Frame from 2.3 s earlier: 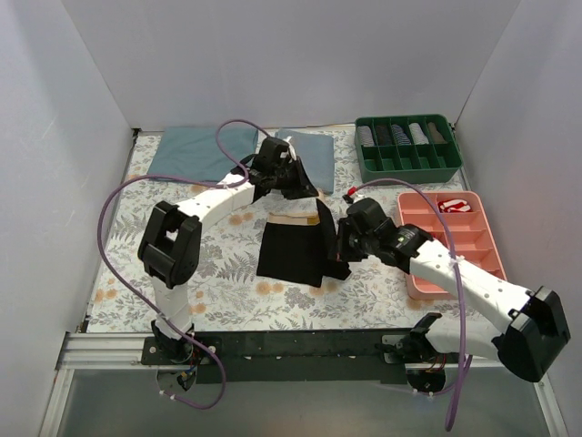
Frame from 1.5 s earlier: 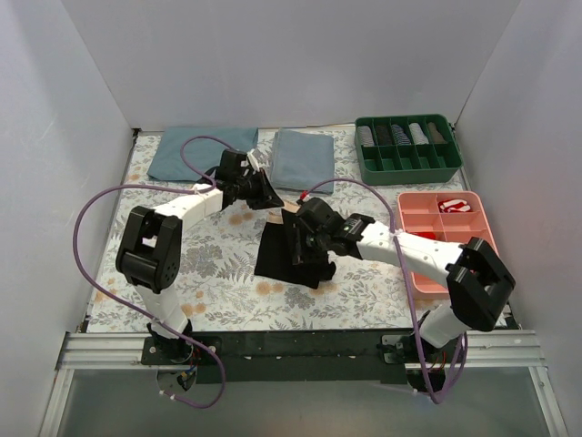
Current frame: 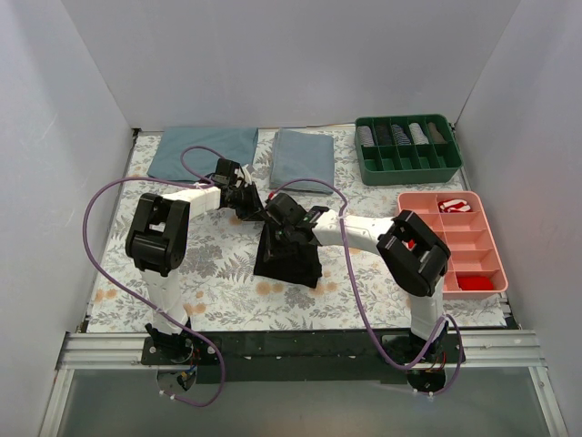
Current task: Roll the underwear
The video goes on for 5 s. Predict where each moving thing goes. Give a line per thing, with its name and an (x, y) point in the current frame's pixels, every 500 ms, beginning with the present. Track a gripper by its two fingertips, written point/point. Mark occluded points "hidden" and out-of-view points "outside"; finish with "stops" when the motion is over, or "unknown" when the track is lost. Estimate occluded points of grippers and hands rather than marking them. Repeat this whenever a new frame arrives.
robot's left gripper: (268, 219)/(269, 218) (264, 218)/(265, 218) (248, 212)/(262, 205) (242, 231)/(255, 223) (252, 257)/(265, 251) (255, 264)/(265, 260) (258, 263)/(262, 262) (258, 263)/(262, 261) (253, 261)/(256, 259) (250, 264)/(259, 259) (257, 264)/(263, 261)
robot's right gripper: (265, 259)/(265, 259) (260, 259)/(260, 259) (265, 259)/(277, 261) (310, 235)/(318, 236) (317, 261)/(325, 262) (317, 263)/(324, 264) (303, 220)/(303, 220) stops

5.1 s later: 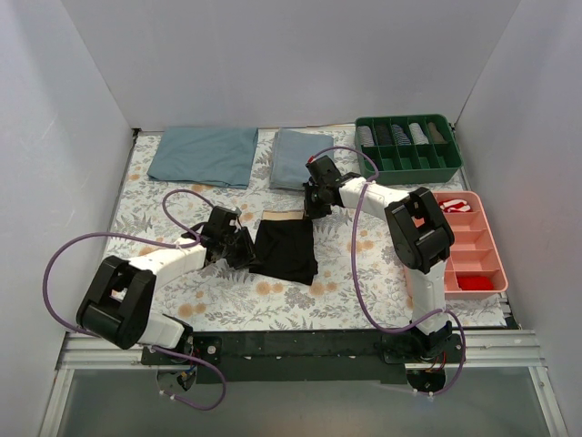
robot's left gripper: (258, 264)/(263, 262) (257, 261)/(258, 260) (247, 268)/(248, 267) (241, 268)/(253, 263) (241, 229)/(259, 221) (242, 210)/(266, 199) (242, 213)/(265, 203) (244, 215)/(266, 204) (246, 219)/(267, 209) (256, 211)/(271, 204) (263, 214)/(271, 211)
robot's right gripper: (305, 218)/(305, 218) (305, 218)/(305, 218) (306, 217)/(306, 217) (306, 217)/(306, 217) (307, 212)/(315, 211) (314, 237)/(323, 237) (305, 237)/(305, 237) (294, 259)/(294, 259) (310, 283)/(310, 283) (299, 260)/(299, 260) (297, 268)/(297, 268)

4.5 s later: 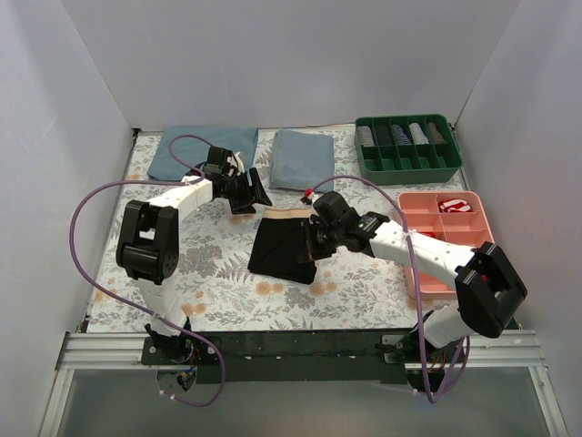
robot's left gripper: (256, 211)/(271, 204) (263, 214)/(271, 211) (268, 209)/(269, 208) (266, 207)/(267, 207) (261, 208)/(272, 203) (254, 205)/(267, 199) (266, 240)/(274, 236) (263, 256)/(269, 252) (262, 255)/(274, 248) (254, 250)/(274, 239) (247, 255)/(269, 243)
robot's right gripper: (299, 260)/(299, 260) (297, 269)/(297, 269) (300, 279)/(300, 279) (300, 279)/(300, 279) (298, 278)/(300, 278) (299, 218)/(299, 218) (300, 210)/(300, 210) (304, 218)/(304, 218) (303, 213)/(303, 213) (301, 269)/(301, 269) (297, 260)/(297, 260)

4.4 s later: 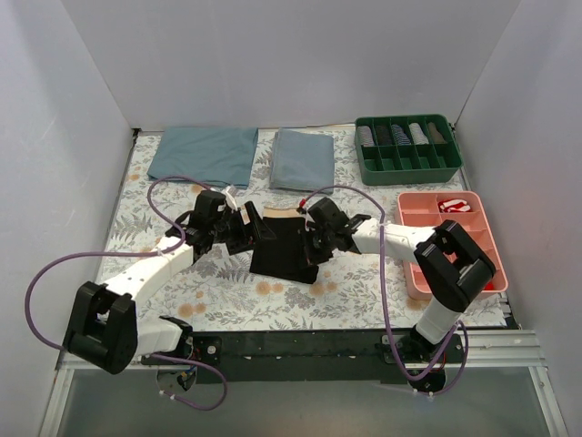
black underwear with beige waistband: (285, 246) (290, 252) (296, 257) (301, 262) stops
robot's left gripper: (256, 246)/(275, 237) (247, 254)/(269, 243) (244, 255)/(269, 244) (247, 255)/(272, 244) (262, 240)/(285, 230) (267, 240)/(289, 230) (278, 251)/(298, 243) (275, 269)/(295, 260) (272, 267)/(293, 259) (276, 238)/(298, 231) (260, 225)/(283, 215)
robot's right gripper: (300, 265)/(300, 265) (296, 260)/(296, 260) (313, 277)/(313, 277) (320, 279)/(322, 279) (335, 288)/(335, 288) (343, 289)/(343, 289) (331, 282)/(331, 282) (334, 292)/(334, 292) (341, 287)/(341, 287) (328, 268)/(335, 268) (314, 270)/(316, 270)

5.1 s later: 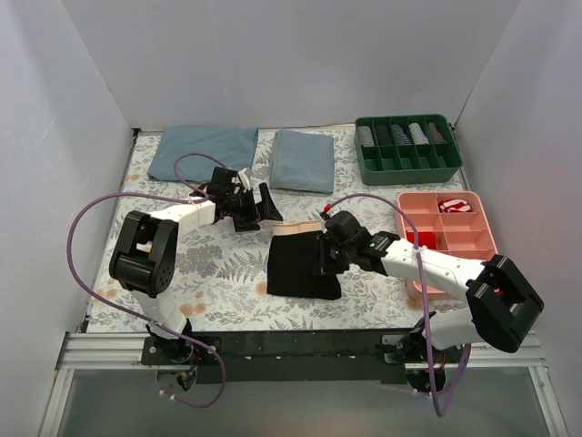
robot's left gripper: (260, 228)/(282, 218) (257, 232)/(278, 224) (256, 230)/(277, 221) (259, 236)/(278, 226) (263, 233)/(274, 227) (269, 229)/(277, 225) (274, 230)/(281, 226) (273, 230)/(279, 228) stops
robot's right gripper: (313, 272)/(313, 272) (305, 282)/(305, 282) (311, 286)/(311, 286) (314, 279)/(315, 279) (305, 271)/(306, 271) (304, 272)/(305, 272) (304, 274)/(305, 274) (303, 275)/(304, 275) (292, 276)/(297, 275) (279, 284)/(288, 281) (275, 283)/(283, 279)

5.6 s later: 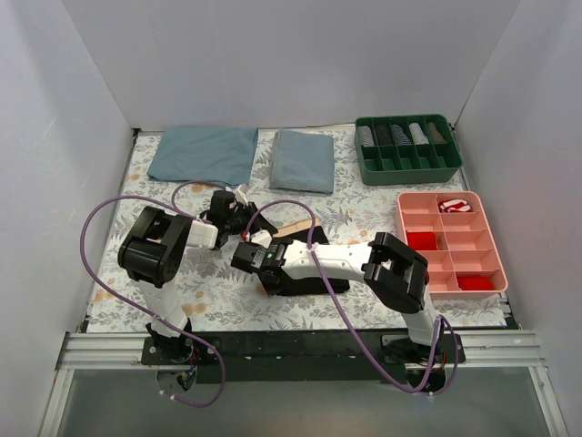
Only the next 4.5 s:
black underwear with beige waistband: (306, 259) (306, 259) (306, 259) (299, 261) (289, 263) (289, 259) (286, 260) (273, 265) (273, 261) (287, 260)
robot's left gripper: (275, 232)/(277, 231) (275, 232)/(277, 231) (275, 232)/(277, 231) (259, 237)/(261, 236) (249, 238)/(251, 237) (249, 233)/(251, 232) (253, 229)/(256, 228) (226, 244)/(229, 243) (235, 231)/(238, 229) (267, 219)/(269, 219)
robot's right gripper: (276, 290)/(283, 286) (276, 292)/(283, 289) (280, 290)/(280, 290) (279, 288)/(279, 288) (280, 287)/(280, 287) (283, 282)/(283, 282) (285, 279)/(285, 279) (262, 292)/(262, 292) (274, 279)/(274, 279) (286, 282)/(286, 282)

